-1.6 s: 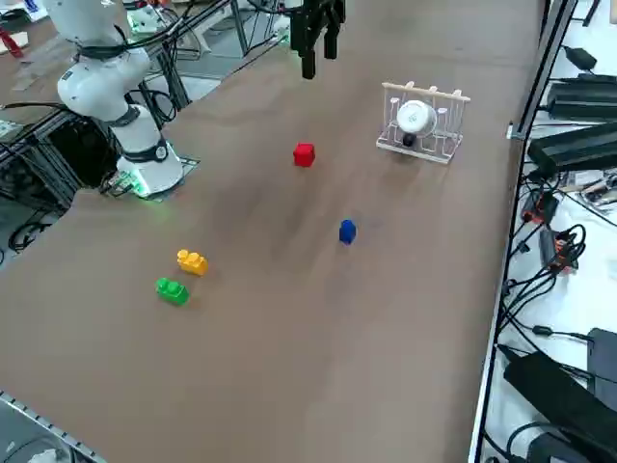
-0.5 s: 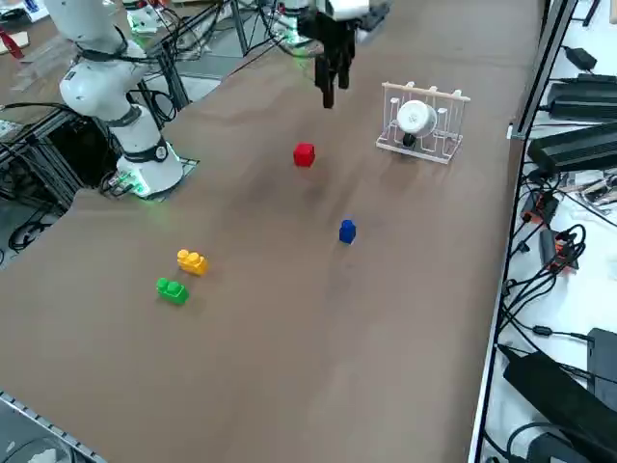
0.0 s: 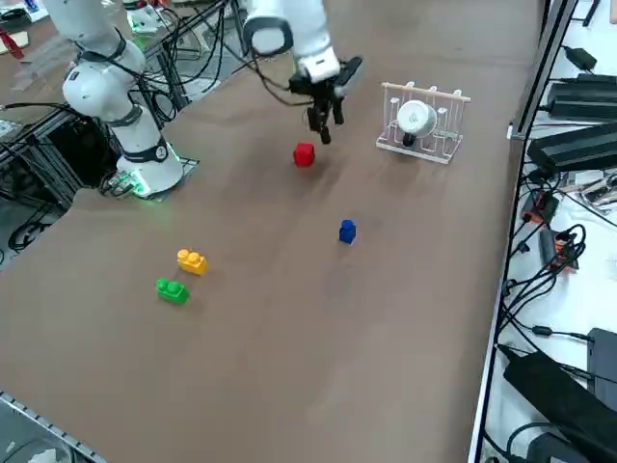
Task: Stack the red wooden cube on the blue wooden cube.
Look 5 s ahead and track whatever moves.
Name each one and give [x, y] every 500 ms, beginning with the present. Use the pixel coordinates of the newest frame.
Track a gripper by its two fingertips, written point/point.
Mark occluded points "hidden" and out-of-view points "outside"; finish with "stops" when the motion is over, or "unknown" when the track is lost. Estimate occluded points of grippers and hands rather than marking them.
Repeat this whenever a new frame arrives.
red cube: [304, 154] [304, 154] [304, 154] [304, 154] [304, 154] [304, 154] [305, 154] [319, 145] [333, 148] [343, 166] [353, 183]
gripper: [327, 143]/[341, 124] [315, 154]/[328, 135] [309, 159]/[322, 140] [305, 159]/[317, 141] [302, 160]/[313, 142] [298, 163]/[310, 145] [300, 164]/[308, 151] [310, 159]/[319, 146] [337, 142]/[346, 128] [355, 154]/[361, 138] [354, 194]/[358, 176]

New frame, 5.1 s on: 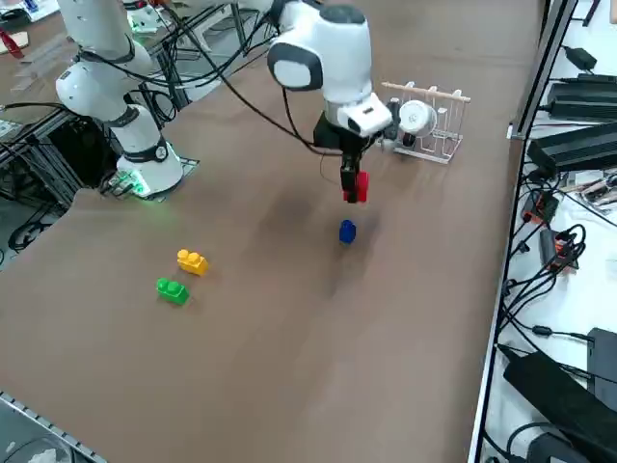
red cube: [356, 187] [351, 199] [348, 209] [348, 212] stops
gripper: [352, 202]/[355, 183] [345, 218]/[349, 198] [343, 222]/[348, 202] [343, 225]/[349, 205] [343, 228]/[349, 208] [343, 229]/[349, 209] [343, 229]/[349, 209] [342, 230]/[350, 206] [342, 232]/[350, 204] [349, 228]/[357, 201] [354, 208]/[362, 180]

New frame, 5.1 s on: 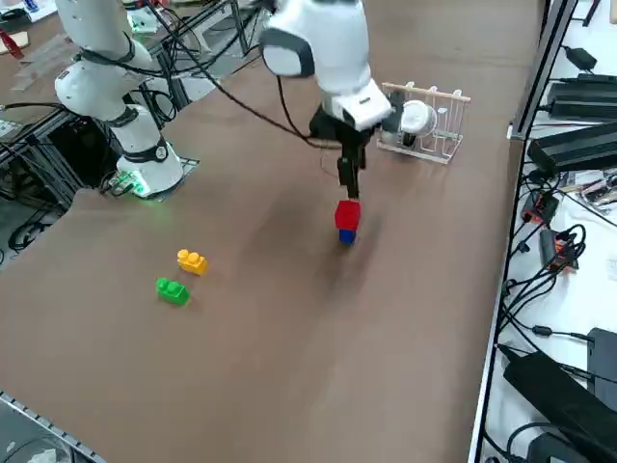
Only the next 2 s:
gripper: [353, 197]/[361, 169] [333, 131]/[347, 104] [312, 64]/[335, 41] [304, 58]/[328, 37] [303, 59]/[327, 38]

